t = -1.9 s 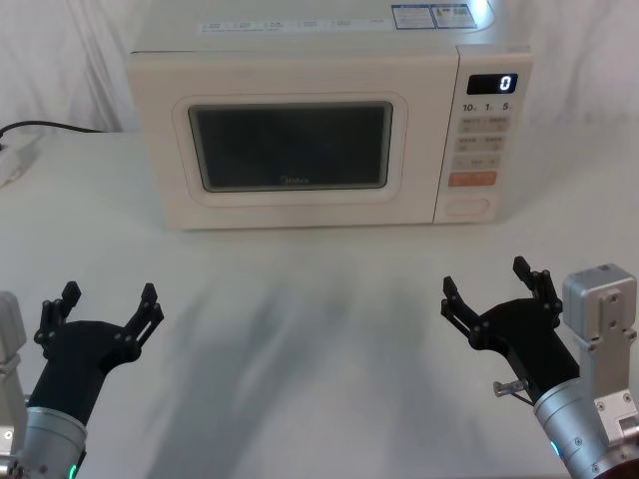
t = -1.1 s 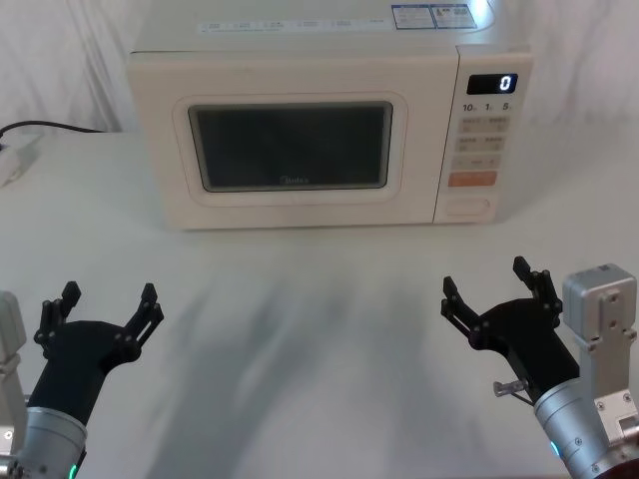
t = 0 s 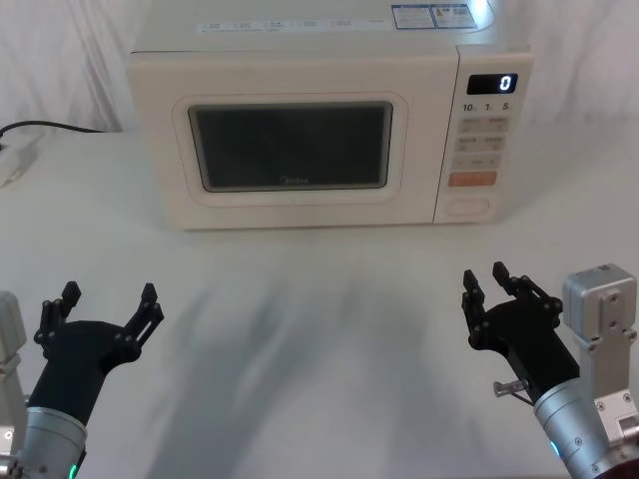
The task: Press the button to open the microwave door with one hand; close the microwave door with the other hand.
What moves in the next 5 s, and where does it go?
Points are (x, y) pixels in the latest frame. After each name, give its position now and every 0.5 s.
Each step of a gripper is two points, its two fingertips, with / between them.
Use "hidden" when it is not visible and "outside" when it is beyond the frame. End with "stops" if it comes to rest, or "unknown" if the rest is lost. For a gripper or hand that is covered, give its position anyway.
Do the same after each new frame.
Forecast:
right gripper: (469, 273)/(498, 265) (479, 273)/(493, 270) (481, 263)/(489, 262) (477, 249)/(485, 248) (472, 234)/(480, 233) (467, 220)/(474, 219) (466, 212)/(473, 211) (465, 205)/(472, 204) (466, 202)/(473, 201) stops

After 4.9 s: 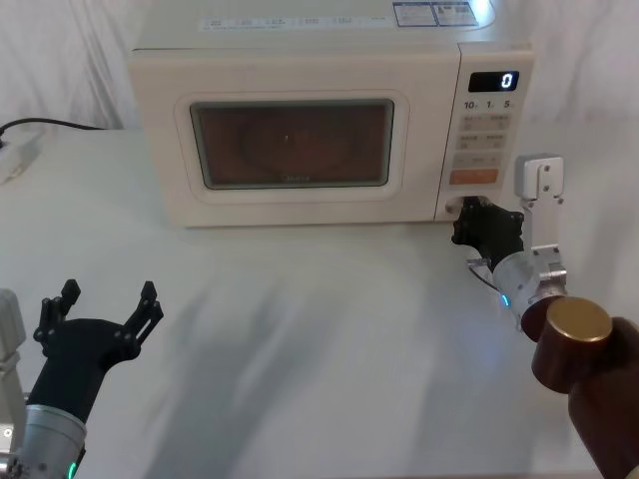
cream microwave door with dark window: (296, 138) (276, 185) (243, 230) (210, 245) stops
left gripper: (73, 283)/(149, 284) (74, 285)/(149, 286) (74, 284)/(149, 285) (74, 285)/(149, 286) (74, 286)/(149, 287) (74, 286)/(149, 287) (75, 286)/(147, 287) (82, 285)/(141, 286) (93, 281)/(129, 282) (104, 277)/(116, 278) (119, 238)/(127, 239)
right gripper: (467, 199)/(474, 198) (467, 199)/(474, 198) (467, 199)/(474, 198) (471, 212)/(478, 211) (475, 230)/(482, 229) (474, 232)/(484, 231) (469, 235)/(489, 232) (454, 236)/(501, 228) (451, 236)/(506, 227) (448, 236)/(510, 226) (447, 236)/(511, 226)

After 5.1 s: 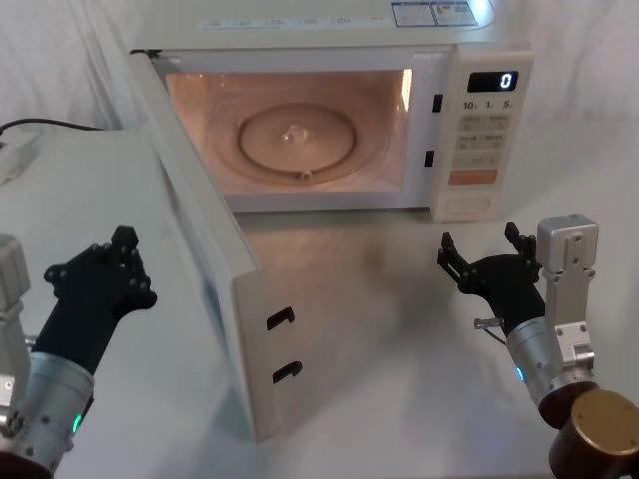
cream microwave door with dark window: (210, 245) (210, 245) (223, 239) (260, 219) (282, 194) (297, 170) (298, 153) (297, 147) (297, 142) (299, 138) (301, 137)
left gripper: (122, 229)/(130, 230) (139, 184)/(147, 185) (172, 164)/(180, 165) (212, 150)/(221, 152) (258, 130)/(267, 132) (303, 122)/(310, 124) (318, 99)/(326, 101) (314, 89)/(322, 91) (309, 83)/(317, 85) (311, 79)/(319, 81) (315, 77)/(323, 79)

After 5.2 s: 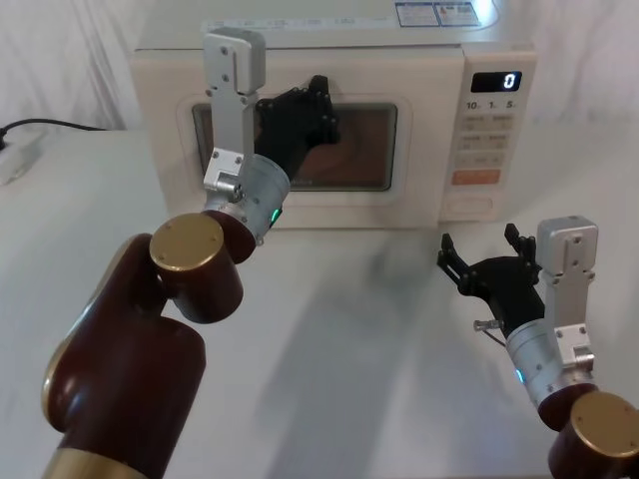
left gripper: (316, 78)/(324, 80) (321, 79)/(329, 81) (306, 103)/(314, 105) (278, 141)/(286, 143) (250, 180)/(258, 182) (199, 235)/(207, 236) (193, 240)/(201, 241) (187, 239)/(207, 240) (176, 237)/(221, 240) (166, 239)/(231, 244) (166, 239)/(231, 244)

